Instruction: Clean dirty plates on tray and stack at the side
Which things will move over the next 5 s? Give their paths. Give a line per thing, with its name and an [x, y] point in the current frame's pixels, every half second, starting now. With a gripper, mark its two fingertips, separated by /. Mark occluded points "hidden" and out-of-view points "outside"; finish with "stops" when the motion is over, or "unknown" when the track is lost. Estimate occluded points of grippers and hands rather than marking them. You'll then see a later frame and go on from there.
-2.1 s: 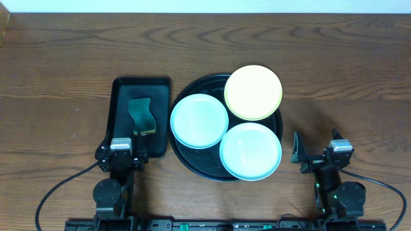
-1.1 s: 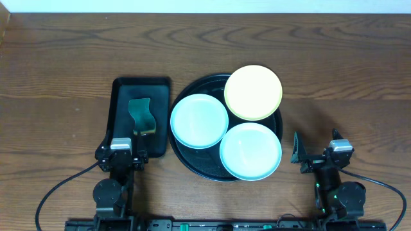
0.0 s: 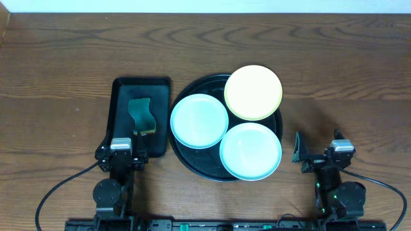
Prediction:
robot's left gripper: [112, 132]/[139, 132] [109, 128]/[137, 128] [107, 104]/[136, 106] [109, 91]/[138, 92] [118, 95]/[144, 95] [105, 99]/[132, 94] [107, 101]/[133, 96] [107, 101]/[133, 96] [115, 106]/[136, 102] [130, 114]/[145, 110] [136, 117]/[147, 114]
robot's right gripper: [300, 132]/[334, 131] [302, 129]/[337, 127] [308, 106]/[347, 104] [289, 84]/[322, 82] [263, 83]/[282, 84] [229, 104]/[241, 105] [222, 115]/[229, 116] [225, 117]/[226, 117] stops

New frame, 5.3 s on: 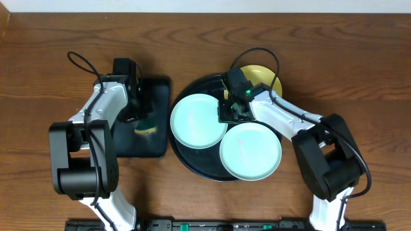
light green plate: [250, 151] [250, 151] [250, 151] [250, 151] [250, 151] [250, 151] [250, 151] [239, 154] [239, 155] [240, 155] [245, 154]
green and yellow sponge: [143, 116] [138, 111] [135, 103] [154, 101] [172, 104] [189, 115] [205, 126] [196, 120] [196, 120] [189, 115] [191, 120]
robot's left gripper: [142, 115]/[143, 115] [136, 108]/[138, 107] [132, 98]/[134, 98] [140, 97]/[141, 97] [176, 103]/[178, 103] [188, 119]/[190, 119] [206, 126]/[207, 126] [192, 117]/[194, 117] [195, 118]/[196, 118] [189, 114]/[191, 114] [187, 119]/[188, 119]

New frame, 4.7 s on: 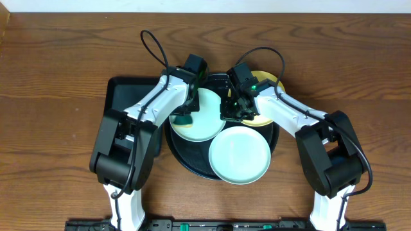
light green plate: [198, 115] [199, 119] [200, 117] [200, 120] [200, 120] [200, 120] [200, 119] [199, 116] [208, 99] [214, 88] [219, 83]
light green plate: [240, 155] [247, 153] [245, 155] [250, 152] stops
green and yellow sponge: [184, 112] [195, 121] [202, 107] [193, 121] [191, 115] [189, 106] [155, 97] [135, 96] stops
robot's left gripper: [179, 110]/[181, 110] [200, 125]/[201, 125] [201, 105]/[202, 105] [188, 122]/[189, 122] [212, 114]/[213, 114] [187, 105]/[189, 105] [151, 93]/[153, 93] [130, 91]/[132, 91] stops
robot's right gripper: [226, 116]/[226, 116] [226, 116]/[226, 116] [227, 117]/[227, 117] [227, 117]/[227, 117] [228, 117]/[228, 117] [228, 117]/[228, 117] [228, 118]/[228, 118] [226, 107]/[226, 107] [235, 89]/[235, 89] [234, 81]/[234, 81] [233, 79]/[233, 79]

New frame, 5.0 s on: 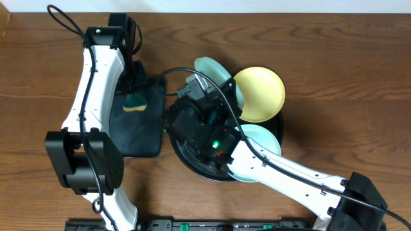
light green plate: [219, 83] [227, 93] [270, 85] [323, 101] [313, 115] stops
light green plate: [250, 153] [250, 153] [250, 153] [250, 153] [250, 153] [250, 153] [250, 153] [250, 153] [250, 153] [229, 143] [209, 133]
robot's right gripper: [233, 79]/[233, 79] [228, 93]/[228, 93] [304, 82]/[304, 82] [354, 109]/[354, 109] [342, 123]/[342, 123] [331, 123]/[342, 129] [286, 132]/[298, 135] [274, 144]/[279, 144] [277, 149]/[277, 149] [251, 130]/[251, 130] [235, 129]/[235, 129]

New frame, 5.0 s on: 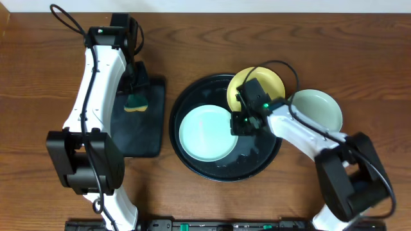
light green plate: [209, 133] [206, 129] [206, 129] [206, 129] [204, 127] [203, 126] [203, 127] stops
green and yellow sponge: [136, 96] [157, 101] [189, 123] [204, 123] [200, 124] [198, 124] [201, 122] [198, 128] [197, 130] [196, 126] [209, 130]
robot's left gripper: [132, 91]/[133, 91] [156, 98]/[158, 97] [190, 121]/[192, 121] [206, 121]/[207, 121] [197, 134]/[198, 134] [196, 119]/[197, 119] [206, 120]/[207, 121] [187, 127]/[188, 126] [212, 129]/[213, 129] [191, 127]/[192, 127] [211, 130]/[212, 130]

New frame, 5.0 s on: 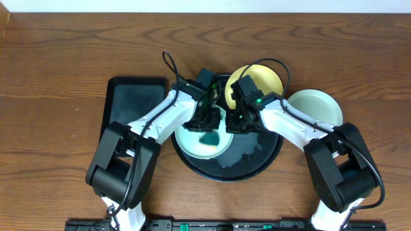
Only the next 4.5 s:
light green plate: [204, 130] [204, 130] [204, 130] [210, 120] [214, 107] [218, 95] [221, 92] [213, 104] [224, 104] [289, 93]
green and yellow sponge: [209, 130] [200, 124] [168, 102] [142, 99] [137, 99] stops
robot's left gripper: [211, 130]/[212, 130] [198, 120]/[199, 120] [169, 94]/[171, 94] [130, 92]/[132, 92] stops
robot's right gripper: [231, 128]/[231, 128] [231, 128]/[231, 128] [231, 129]/[231, 129] [238, 114]/[238, 114] [243, 98]/[243, 98] [238, 90]/[238, 90] [239, 85]/[239, 85] [230, 102]/[230, 102] [245, 94]/[245, 94] [336, 98]/[336, 98]

